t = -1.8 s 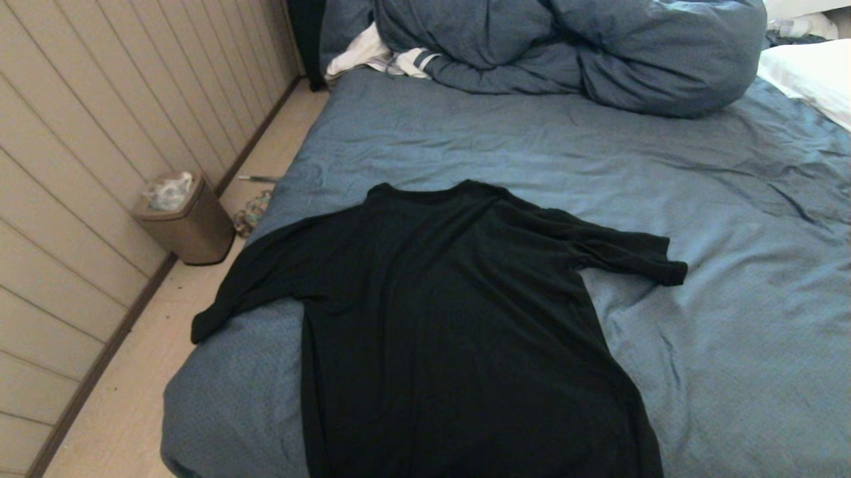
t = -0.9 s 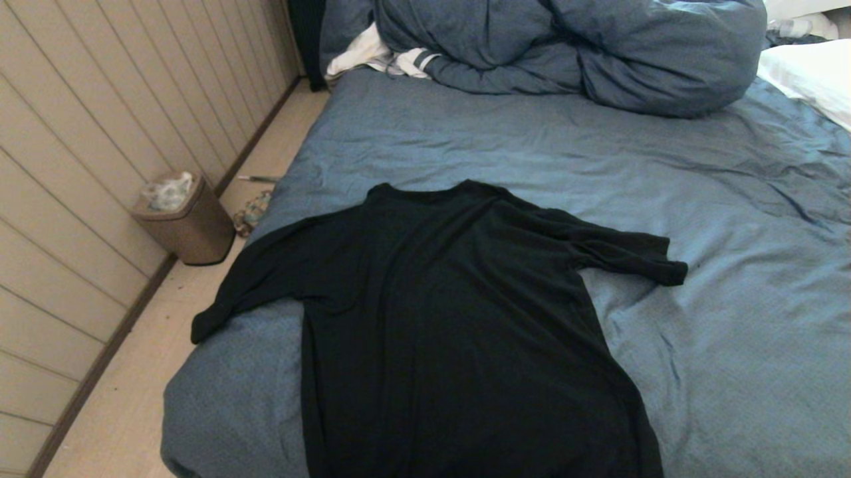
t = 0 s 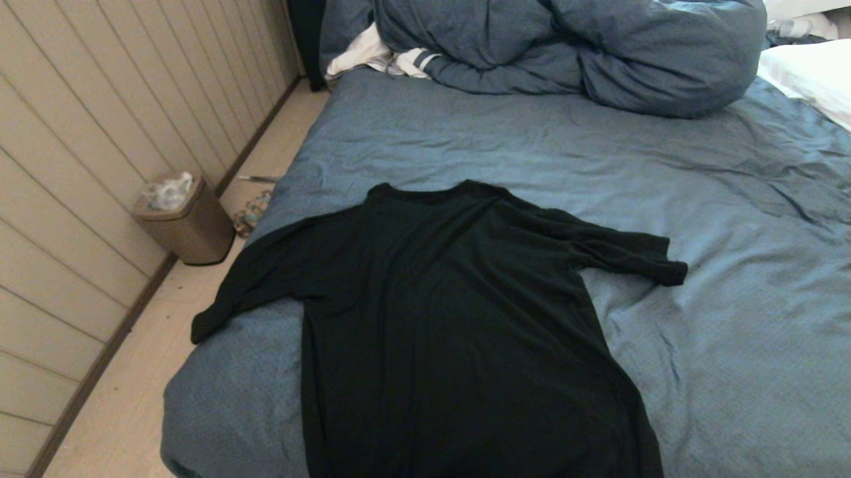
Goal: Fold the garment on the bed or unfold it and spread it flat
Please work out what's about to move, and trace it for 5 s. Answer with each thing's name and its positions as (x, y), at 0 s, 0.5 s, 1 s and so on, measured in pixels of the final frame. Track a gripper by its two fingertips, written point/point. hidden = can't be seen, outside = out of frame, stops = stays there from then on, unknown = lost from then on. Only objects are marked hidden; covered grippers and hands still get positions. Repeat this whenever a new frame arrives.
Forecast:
robot's left gripper: outside outside outside outside outside outside outside (9, 333)/(11, 333) (73, 273)/(74, 272) (173, 238)/(174, 238) (225, 232)/(226, 231)
robot's right gripper: outside outside outside outside outside outside outside outside (785, 327)/(788, 327) (684, 247)/(686, 248) (669, 241)/(673, 242)

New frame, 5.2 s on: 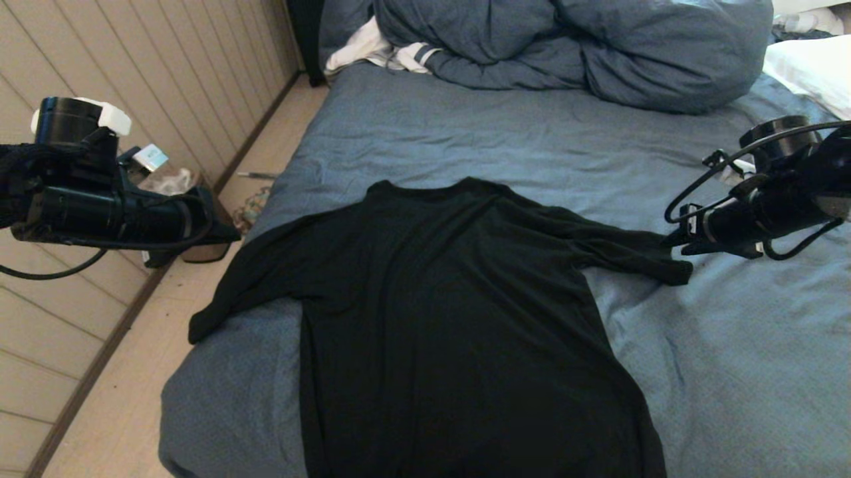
robot's left gripper: (234, 241)/(235, 241) (241, 253)/(242, 253) (247, 260)/(247, 259) (250, 263)/(251, 263) (249, 261)/(249, 261) (252, 263)/(253, 263) (266, 270)/(267, 270) (270, 277)/(270, 276) (269, 278)/(270, 278) (258, 259)/(259, 259) (204, 252)/(205, 251)
robot's right gripper: (659, 245)/(678, 251) (639, 248)/(682, 259) (633, 259)/(665, 268) (654, 236)/(655, 237) (676, 186)/(677, 187) (617, 176)/(619, 177) (522, 197)/(524, 197) (481, 207)/(483, 207) (463, 206)/(491, 209) (499, 185)/(510, 187) (563, 188)/(565, 189)

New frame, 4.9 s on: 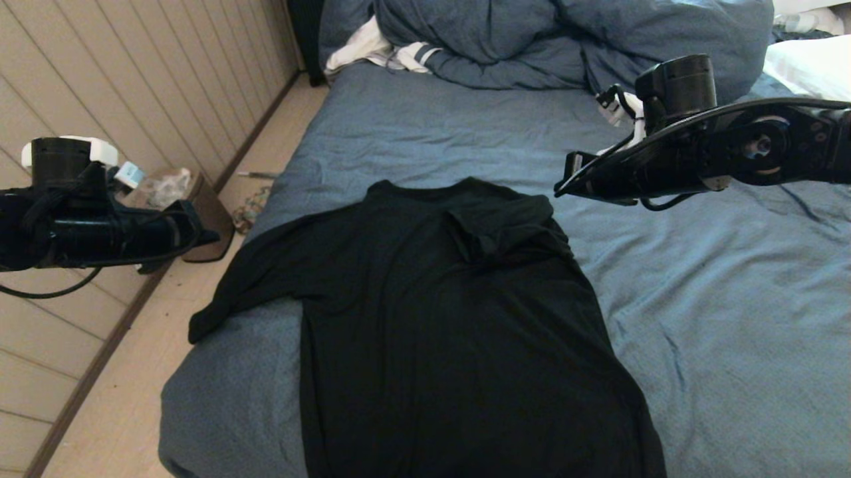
black t-shirt: (441, 333) (441, 333) (441, 333) (441, 333) (441, 333) (444, 332) (451, 334) (459, 337) stops
robot's left gripper: (216, 243)/(216, 242) (204, 287)/(219, 275) (201, 308)/(234, 282) (212, 313)/(236, 293) (228, 292)/(229, 292) (227, 242)/(228, 242) (313, 220)/(314, 220) (393, 231)/(394, 231) (411, 251)/(412, 251) (405, 246)/(416, 245) (400, 230)/(445, 223)
robot's right gripper: (552, 186)/(553, 187) (573, 188)/(575, 189) (575, 197)/(577, 197) (577, 200)/(578, 200) (577, 201)/(579, 201) (592, 200)/(593, 201) (609, 201)/(611, 201) (618, 206)/(619, 207) (618, 213)/(619, 213) stops

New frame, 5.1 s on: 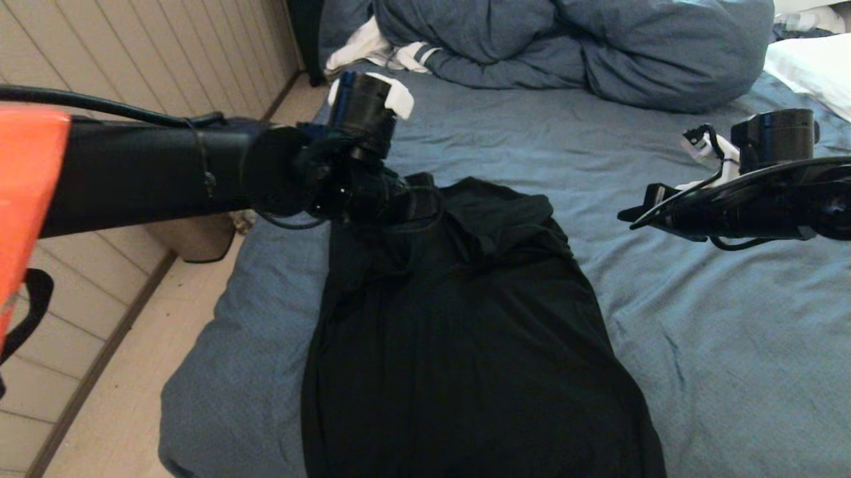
robot's left gripper: (390, 215)/(440, 206) (346, 226)/(380, 219) (377, 251)/(378, 251) (421, 242)/(422, 242) (441, 234)/(442, 234) (393, 239)/(394, 239) (406, 273)/(407, 272) (444, 259)/(445, 259) (468, 252)/(468, 252) (412, 232)/(413, 232) (293, 361)/(294, 360)
robot's right gripper: (617, 215)/(619, 215) (616, 211)/(617, 211) (621, 215)/(623, 215) (621, 216)/(623, 217) (622, 214)/(624, 214) (619, 214)/(621, 215) (618, 215)/(620, 216) (618, 215)/(620, 215) (617, 216)/(619, 216) (625, 230)/(627, 231) (638, 298)/(640, 298)

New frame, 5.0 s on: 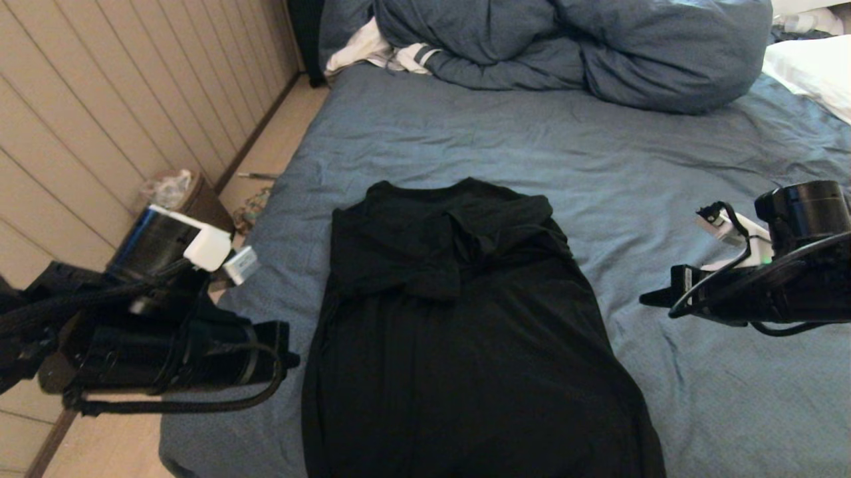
robot's left gripper: (293, 361)/(294, 360) (263, 401)/(298, 396) (269, 399)/(321, 392) (292, 390)/(345, 382) (316, 389)/(372, 385) (334, 384)/(371, 382) (351, 371)/(352, 371) (345, 366)/(346, 366) (332, 343)/(334, 343) (334, 334)/(335, 334) (336, 336)/(337, 336)
robot's right gripper: (638, 298)/(640, 298) (608, 316)/(636, 321) (604, 305)/(646, 314) (596, 302)/(643, 311) (591, 308)/(639, 315) (591, 309)/(640, 315) (593, 310)/(642, 316) (593, 311)/(642, 317) (588, 313)/(637, 319) (581, 320)/(627, 328) (579, 319)/(624, 325)

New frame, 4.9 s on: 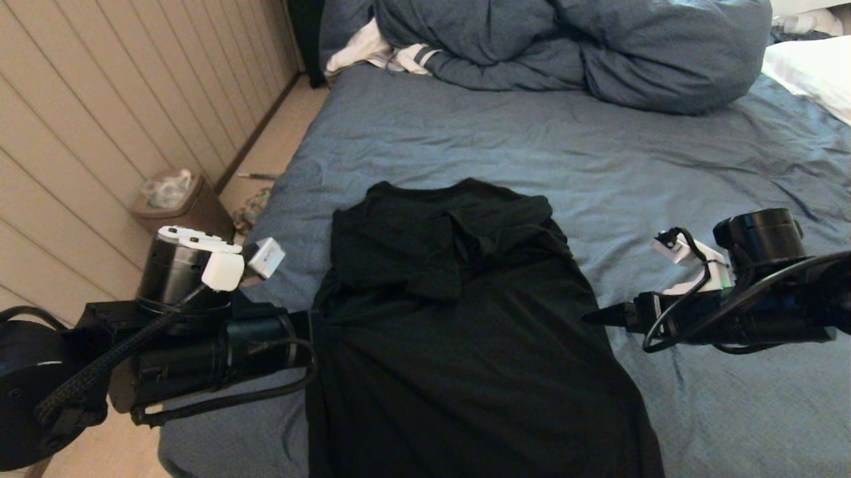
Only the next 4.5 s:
black t-shirt: (464, 337) (464, 337) (463, 337) (464, 338) (465, 338) (465, 345) (465, 354) stops
robot's left gripper: (336, 335)/(337, 335) (336, 338)/(337, 338) (337, 330)/(338, 330) (337, 329)/(338, 329) (334, 329)/(335, 329) (320, 359)/(321, 358) (304, 405)/(306, 405) (301, 393)/(302, 393) (319, 332)/(321, 332) (331, 288)/(332, 288)
robot's right gripper: (580, 321)/(625, 326) (569, 331)/(609, 336) (551, 343)/(589, 345) (573, 357)/(579, 358) (592, 353)/(593, 353) (605, 362)/(606, 362) (615, 381)/(616, 381) (620, 366)/(621, 366) (591, 298)/(592, 298) (551, 267)/(552, 267)

